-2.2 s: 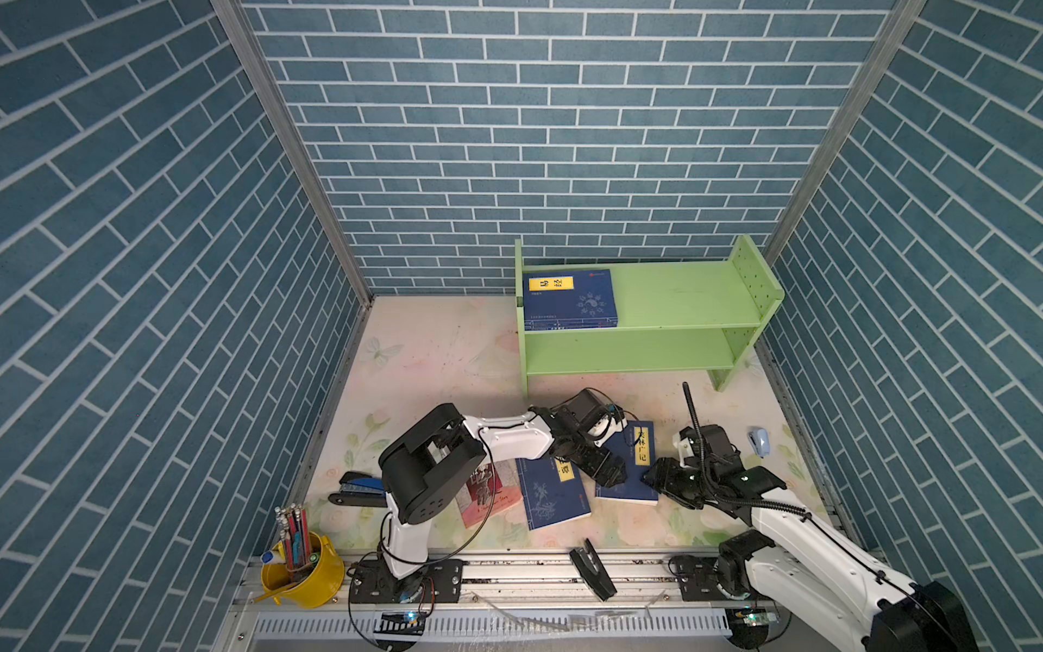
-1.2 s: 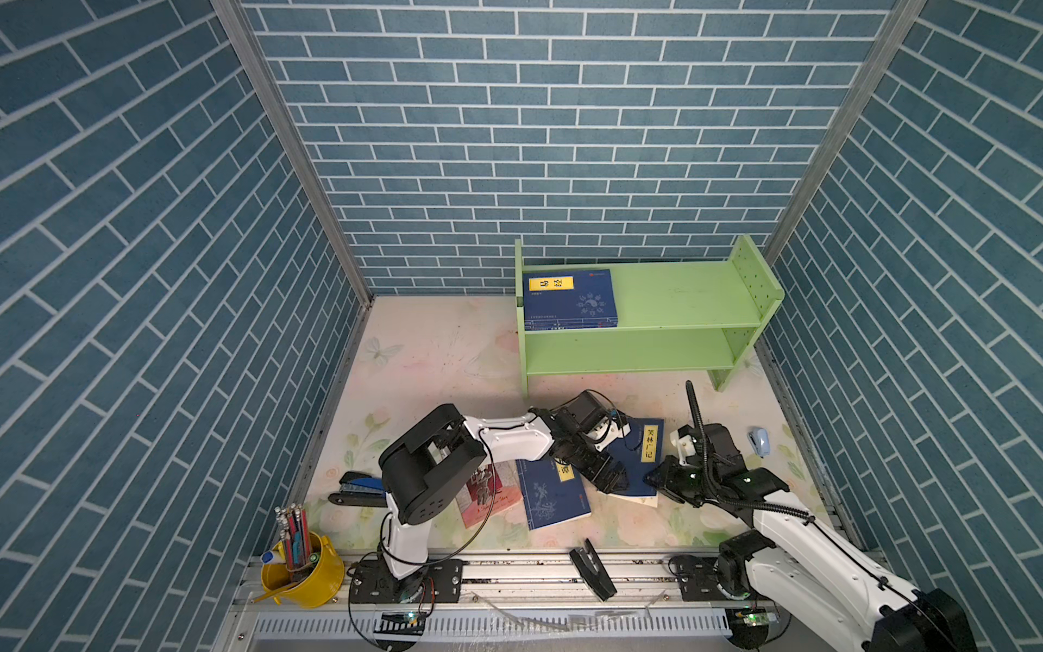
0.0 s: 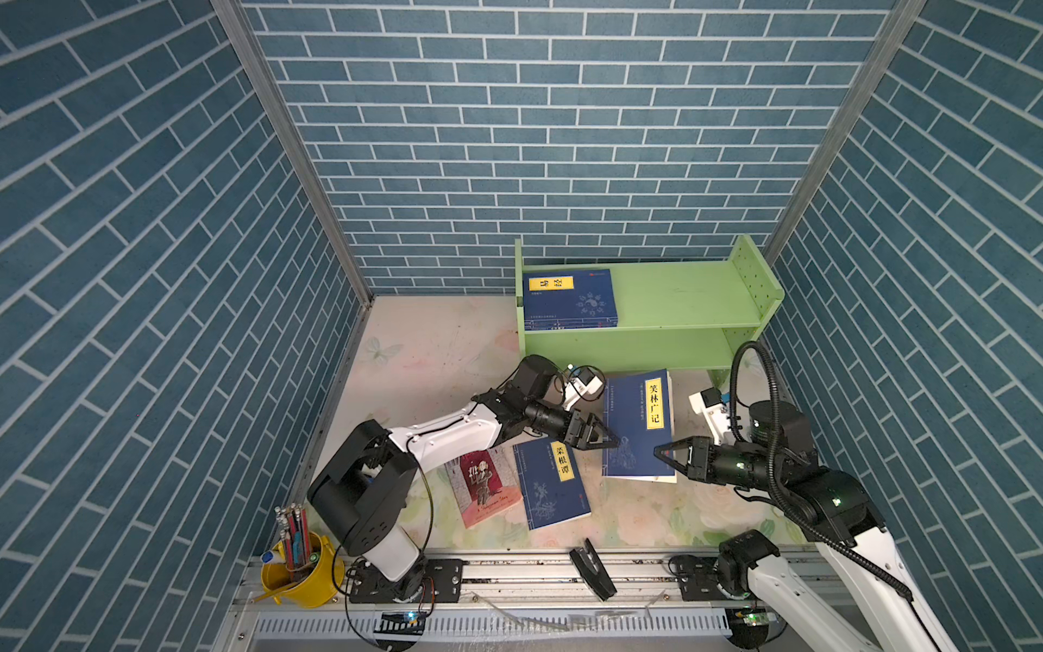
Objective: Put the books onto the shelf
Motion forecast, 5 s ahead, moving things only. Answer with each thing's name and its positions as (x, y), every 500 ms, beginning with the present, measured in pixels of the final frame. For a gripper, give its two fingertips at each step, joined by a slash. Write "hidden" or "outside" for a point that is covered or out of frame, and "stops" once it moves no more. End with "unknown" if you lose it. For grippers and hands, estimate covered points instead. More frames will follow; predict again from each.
blue book with four-character label: (639, 425) (633, 430) (628, 432) (614, 392) (578, 317) (561, 287) (556, 280) (555, 280) (553, 282) (564, 290) (589, 317)
robot's left gripper: (598, 437)/(617, 443) (610, 431)/(616, 432) (605, 427)/(606, 427) (610, 405)/(612, 407) (576, 329)/(578, 331) (535, 295)/(537, 293) (535, 287)/(536, 286) (535, 289)/(535, 287) (534, 291)/(534, 290) (527, 308)/(533, 300) (522, 323)/(523, 324)
robot's right gripper: (655, 451)/(657, 452) (652, 459)/(654, 460) (660, 454)/(682, 459) (693, 427)/(720, 431) (693, 385)/(711, 384) (639, 363)/(649, 365) (590, 353)/(598, 352) (572, 340)/(578, 336) (563, 318)/(566, 316) (570, 318)/(571, 318) (621, 343)/(621, 342)

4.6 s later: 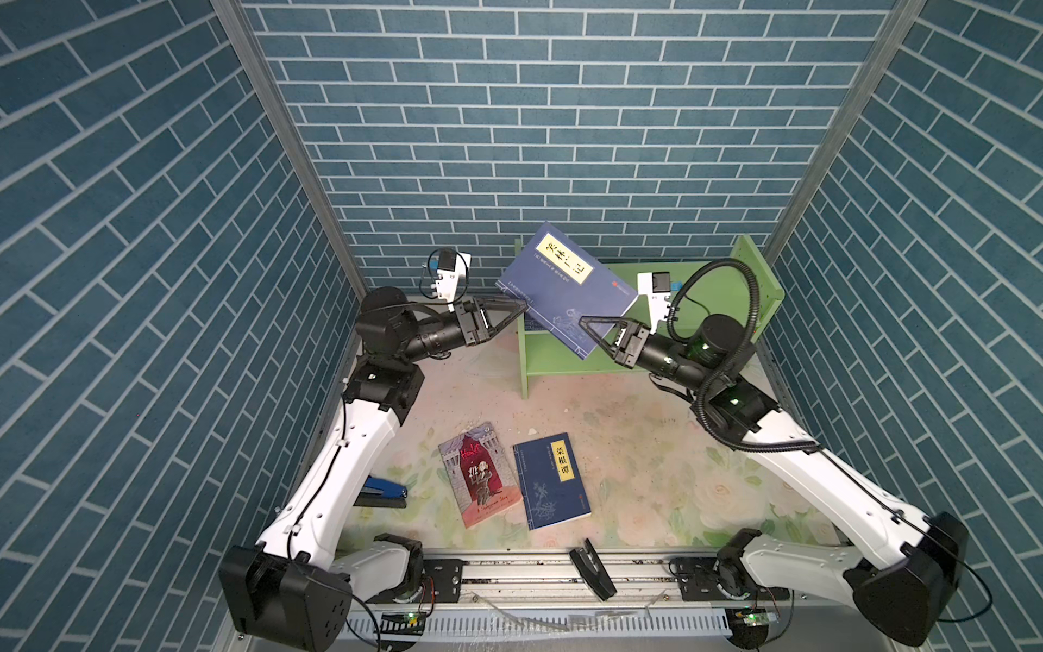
blue book with four-character label: (567, 292) (595, 323) (587, 339) (587, 337) (586, 317) (584, 310) (580, 306) (608, 275) (591, 286) (581, 287) (575, 287)
robot's left gripper: (518, 309)/(525, 304) (525, 323)/(524, 324) (537, 337)/(534, 341) (549, 343)/(549, 344) (550, 318)/(550, 318) (549, 322)/(549, 322) (547, 320)/(547, 319) (498, 307)/(510, 300) stops
robot's right gripper: (582, 319)/(583, 319) (617, 352)/(617, 351) (616, 367)/(616, 367) (615, 365)/(617, 360) (614, 354)/(615, 352) (616, 336)/(617, 335) (609, 329)/(609, 328) (633, 297)/(634, 297) (613, 299)/(614, 301) (606, 295)/(607, 297) (600, 295)/(601, 297)

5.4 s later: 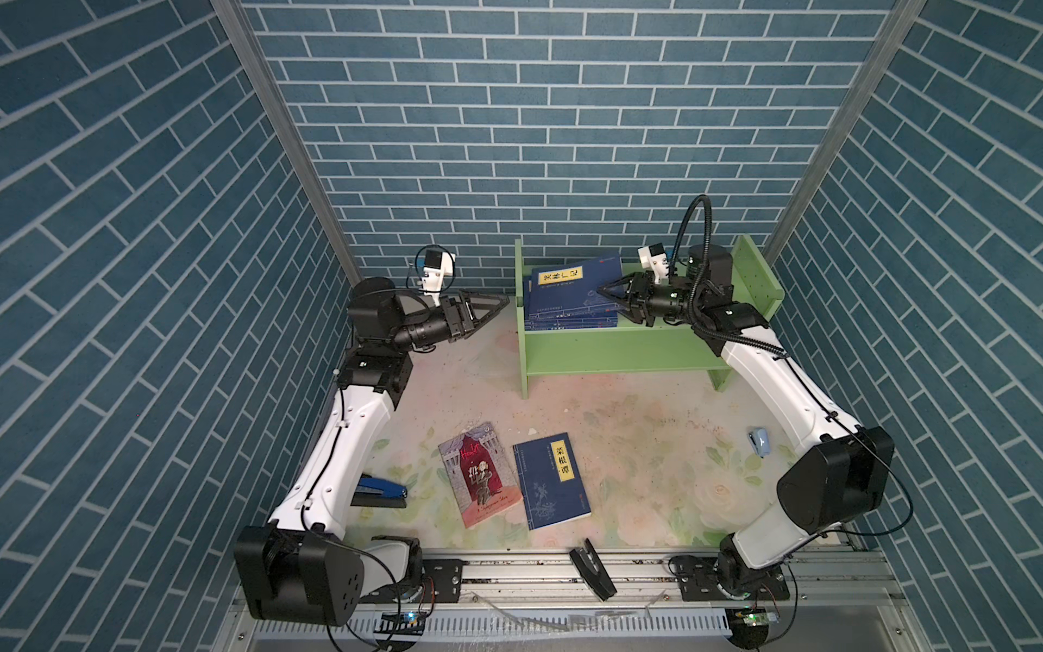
robot's left gripper: (498, 307)/(507, 299) (499, 307)/(507, 299) (499, 308)/(507, 299) (499, 307)/(507, 300) (499, 308)/(507, 300) (500, 310)/(508, 302) (496, 317)/(508, 315) (482, 320)/(505, 327) (482, 331)/(510, 348) stops
robot's right gripper: (599, 288)/(603, 298) (601, 288)/(609, 299) (599, 287)/(611, 297) (597, 291)/(616, 299) (599, 293)/(623, 298) (596, 292)/(618, 295) (592, 289)/(614, 292) (597, 287)/(621, 290) (626, 304)/(644, 306) (581, 332)/(586, 332) (558, 255)/(569, 254)

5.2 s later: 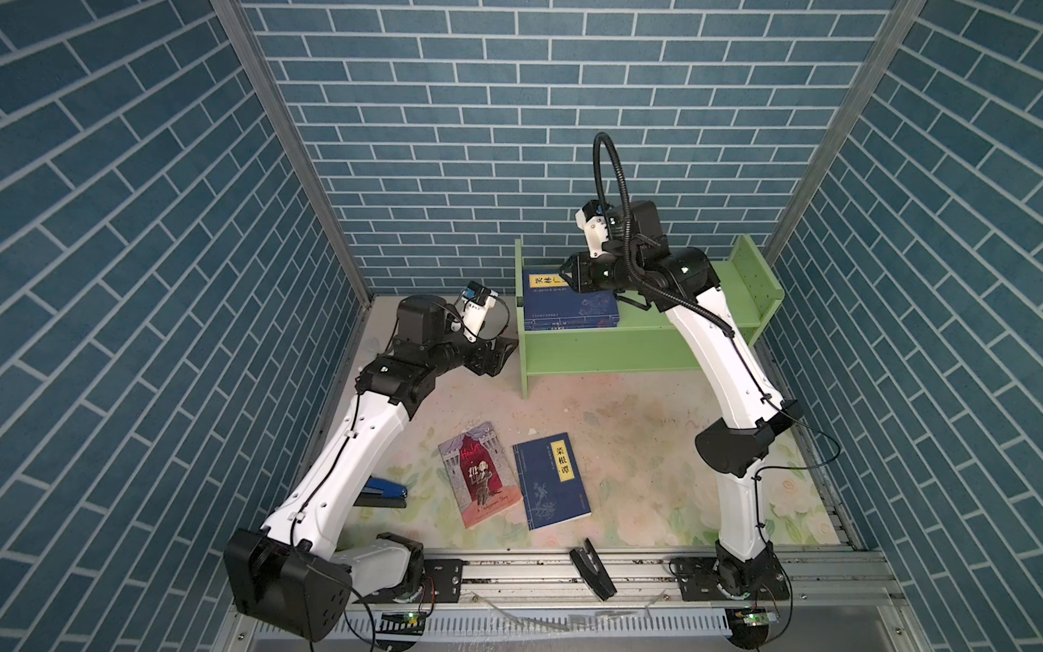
robot's left gripper: (486, 324)/(517, 343) (499, 314)/(529, 334) stops
robot's right gripper: (560, 270)/(573, 269) (601, 285)/(617, 283) (622, 295)/(640, 294) (626, 293)/(644, 293) (616, 318)/(629, 317) (603, 333)/(611, 333) (609, 328)/(616, 328) (610, 326)/(619, 326) (616, 318)/(629, 319) (627, 298)/(640, 301) (610, 299)/(620, 303)

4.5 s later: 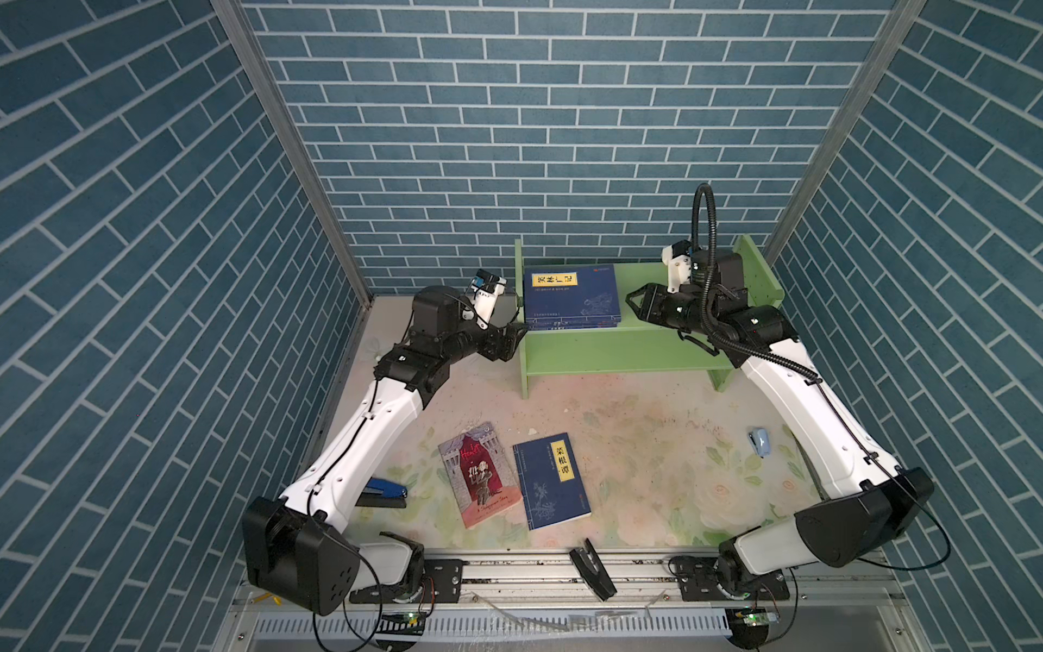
robot's left gripper: (495, 311)/(527, 327) (496, 309)/(527, 326) (495, 308)/(526, 324) (492, 326)/(524, 341) (509, 438)/(534, 433) (517, 467)/(541, 458) (514, 469)/(542, 464) (535, 471)/(561, 471) stops
robot's right gripper: (627, 298)/(640, 301) (610, 299)/(620, 303) (609, 295)/(618, 298) (623, 295)/(638, 300) (645, 393)/(659, 394) (612, 458)/(627, 459) (598, 462)/(614, 464) (598, 475)/(616, 477) (594, 477)/(611, 480) (583, 475)/(596, 479) (586, 473)/(588, 474)

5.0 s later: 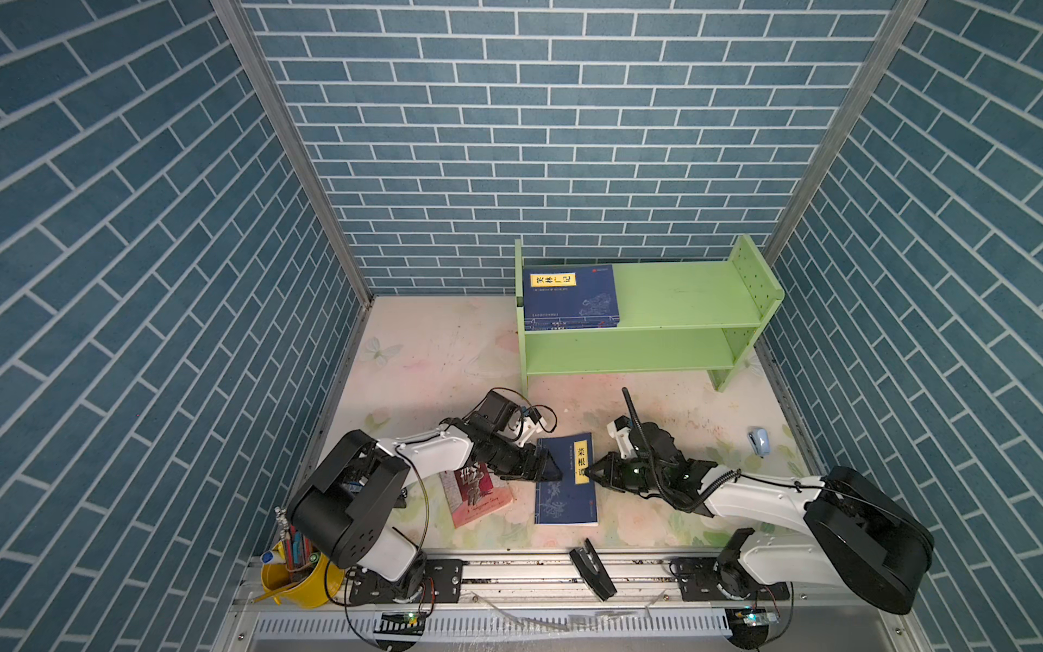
blue book with three-character label: (566, 479) (571, 470) (572, 457) (570, 437) (569, 416) (557, 333) (559, 301) (572, 299) (587, 300) (614, 330) (608, 372)
robot's left gripper: (536, 477)/(561, 478) (525, 449)/(547, 451) (534, 451)/(551, 449) (550, 443)/(553, 442) (556, 414)/(558, 414) (542, 316)/(544, 317) (539, 293)/(539, 291) (538, 295)/(539, 293) (538, 316)/(543, 310) (532, 361)/(536, 366) (539, 360)/(540, 359)
robot's right gripper: (586, 473)/(588, 474) (591, 464)/(592, 464) (592, 452)/(593, 453) (587, 448)/(588, 449) (620, 420)/(632, 420) (622, 392)/(632, 387) (577, 361)/(583, 356) (567, 337)/(570, 334) (577, 334)/(578, 333) (634, 372)/(634, 371) (634, 407)/(634, 406)

